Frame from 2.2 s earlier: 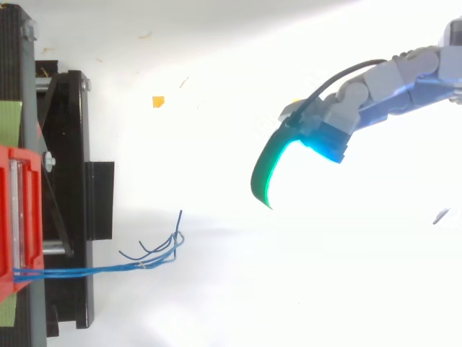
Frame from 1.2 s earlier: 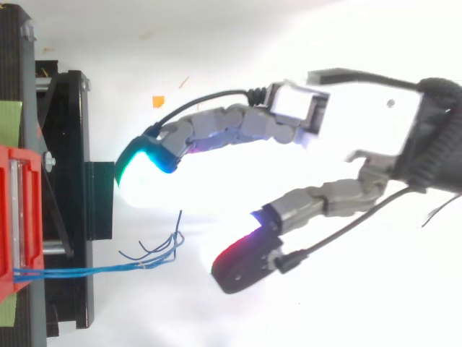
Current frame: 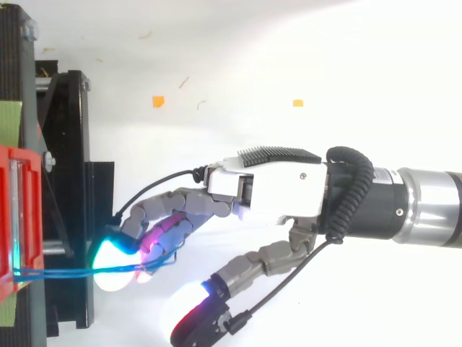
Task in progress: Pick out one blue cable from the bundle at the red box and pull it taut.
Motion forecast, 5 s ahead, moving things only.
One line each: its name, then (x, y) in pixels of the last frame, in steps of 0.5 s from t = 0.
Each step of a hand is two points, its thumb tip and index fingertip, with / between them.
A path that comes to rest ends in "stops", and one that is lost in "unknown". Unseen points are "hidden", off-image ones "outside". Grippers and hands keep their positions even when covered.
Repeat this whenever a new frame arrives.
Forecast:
blue cable: (124, 269) (126, 273) (129, 267) (131, 260) (130, 256) (130, 252) (129, 251) (130, 251) (131, 252) (133, 251) (135, 252)
blue cable: (121, 268) (121, 274) (123, 267) (126, 261) (126, 257) (126, 254) (124, 252) (125, 253) (127, 254) (127, 251) (128, 255)
blue cable: (128, 270) (128, 275) (130, 269) (131, 262) (131, 258) (131, 254) (130, 254) (131, 255) (133, 256) (133, 254) (135, 263)
robot hand with glowing fingertips: (169, 340)/(110, 288) (163, 336)/(121, 298) (159, 321)/(129, 292) (155, 307)/(137, 286) (148, 287)/(138, 280) (143, 279)/(137, 276) (135, 272)/(130, 274) (138, 276)/(132, 274) (144, 283)/(136, 274) (148, 284)/(133, 272) (161, 294)/(137, 276)

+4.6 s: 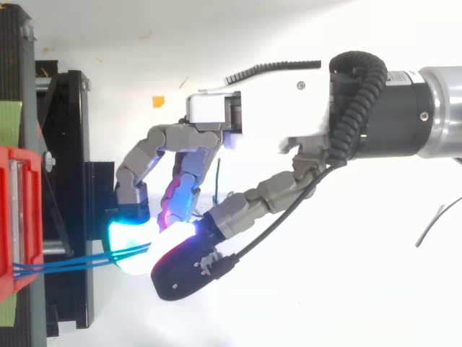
blue cable: (133, 252) (136, 252) (139, 252) (139, 252) (135, 249) (137, 248) (141, 249) (145, 251) (139, 250) (136, 252) (136, 252)
blue cable: (127, 251) (128, 256) (130, 258) (130, 258) (127, 260) (128, 266) (128, 274) (128, 287) (128, 281) (126, 277) (126, 270)
blue cable: (133, 254) (136, 265) (137, 268) (137, 269) (133, 271) (137, 279) (141, 288) (143, 299) (143, 303) (144, 305) (143, 300)
robot hand with glowing fingertips: (150, 284)/(133, 272) (163, 297)/(139, 278) (169, 301)/(142, 278) (167, 300)/(141, 278) (152, 286)/(135, 277) (162, 294)/(140, 279) (173, 303)/(146, 282) (182, 307)/(151, 283) (175, 306)/(141, 277) (144, 277)/(134, 278) (147, 283)/(136, 278)

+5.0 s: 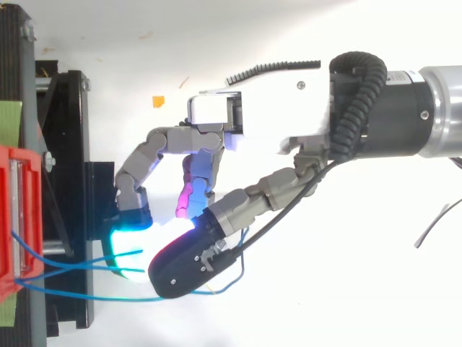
blue cable: (136, 252) (137, 252) (139, 260) (140, 267) (140, 259) (140, 249) (141, 247) (142, 244) (139, 239) stops
blue cable: (126, 270) (126, 271) (123, 280) (120, 289) (116, 294) (114, 285) (113, 274) (113, 272) (111, 278) (110, 284) (110, 285)
blue cable: (143, 300) (143, 293) (141, 295) (140, 297) (140, 300) (139, 290) (139, 286) (139, 286) (138, 290) stops
robot hand with glowing fingertips: (147, 283)/(136, 278) (150, 285)/(137, 277) (168, 296)/(150, 286) (186, 307)/(162, 294) (187, 298)/(160, 285) (192, 288)/(164, 275) (203, 284)/(180, 270) (206, 278)/(185, 265) (199, 275)/(175, 267) (193, 276)/(165, 272) (194, 281)/(163, 277)

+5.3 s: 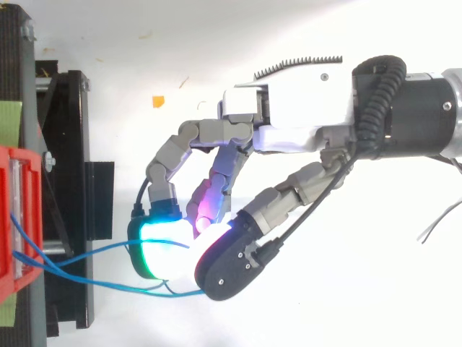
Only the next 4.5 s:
blue cable: (136, 242) (136, 243) (136, 245) (136, 253) stops
blue cable: (110, 286) (109, 287) (107, 289) (103, 297) stops
blue cable: (136, 291) (136, 295) (136, 298) (132, 312) (131, 315) (131, 314) stops
robot hand with glowing fingertips: (195, 284)/(164, 278) (194, 284)/(164, 277) (194, 282)/(165, 276) (189, 274)/(165, 276) (187, 272)/(166, 276) stops

